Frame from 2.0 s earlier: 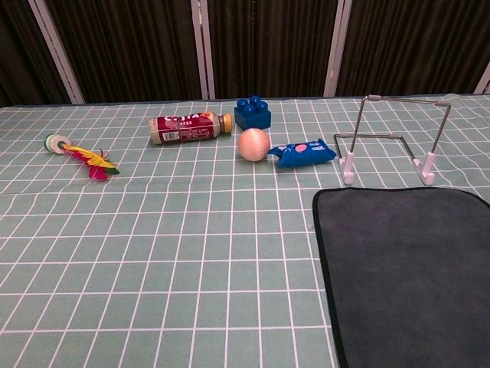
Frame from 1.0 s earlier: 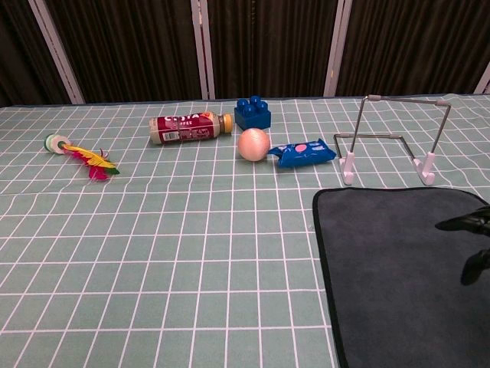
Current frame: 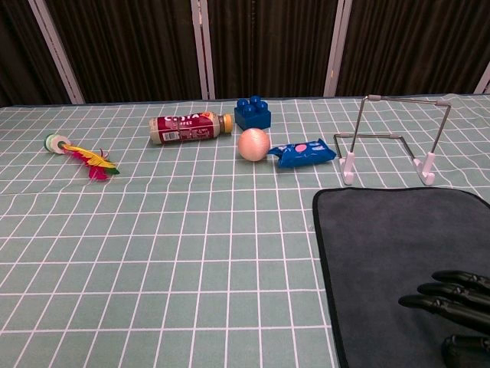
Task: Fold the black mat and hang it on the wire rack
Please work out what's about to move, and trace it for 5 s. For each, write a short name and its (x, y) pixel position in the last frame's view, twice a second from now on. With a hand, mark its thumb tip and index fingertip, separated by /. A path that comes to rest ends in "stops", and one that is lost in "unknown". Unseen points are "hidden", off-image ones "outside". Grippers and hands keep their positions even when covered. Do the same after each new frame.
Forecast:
black and blue mat: (413, 276) (413, 276) (414, 276) (414, 276) (414, 274) (409, 262) (407, 247) (406, 235) (406, 230) (406, 225) (406, 220)
right robot hand: (452, 366)/(399, 301) (454, 363)/(401, 294) (457, 360)/(401, 292) (463, 366)/(400, 297) (468, 354)/(406, 296) (443, 290)/(420, 269) (423, 240)/(415, 233) (415, 215)/(406, 208) (413, 204)/(404, 197) (410, 197)/(403, 190) (409, 188)/(401, 182)

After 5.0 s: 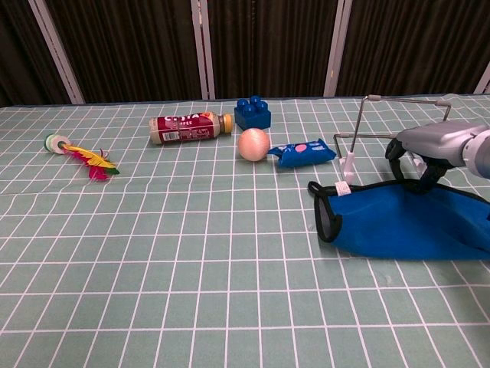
right robot hand: (409, 188)/(401, 182) (413, 190)/(405, 184) (415, 199)/(394, 174) (443, 209)/(416, 179) (488, 214)/(465, 196) (488, 226)/(479, 218) (488, 223)/(469, 217) (488, 213)/(479, 211) (488, 194)/(484, 192) (486, 197)/(477, 183) (464, 185)/(413, 124)

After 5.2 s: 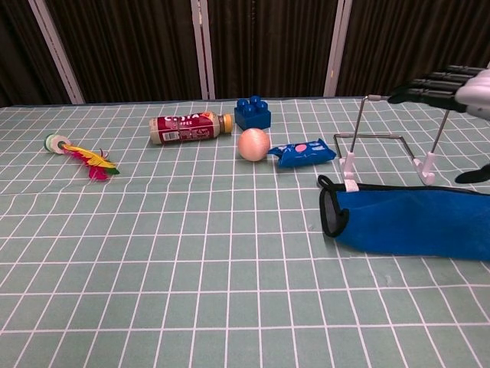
black and blue mat: (411, 219) (411, 219) (411, 219) (411, 219) (412, 219) (414, 219) (413, 213) (400, 151) (406, 93) (426, 99) (413, 102)
right robot hand: (456, 180)/(388, 100) (382, 205)/(313, 156) (373, 225)/(303, 193) (367, 225)/(307, 202) (368, 225)/(323, 212) (368, 225)/(340, 217) (371, 202)/(353, 194) (395, 112)/(397, 99) (428, 32)/(443, 15) (439, 39)/(445, 21) (431, 47)/(429, 28)

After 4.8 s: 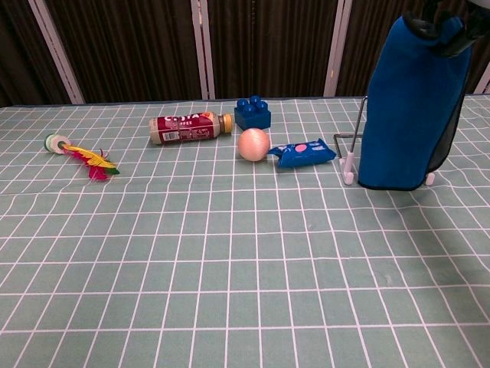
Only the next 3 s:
black and blue mat: (413, 103) (412, 101) (413, 96) (413, 104) (411, 128) (410, 133) (410, 133)
right robot hand: (433, 49)/(430, 31) (428, 44)/(426, 25) (420, 38)/(418, 20) (406, 42)/(403, 13) (392, 54)/(389, 2) (410, 38)/(414, 0) outside

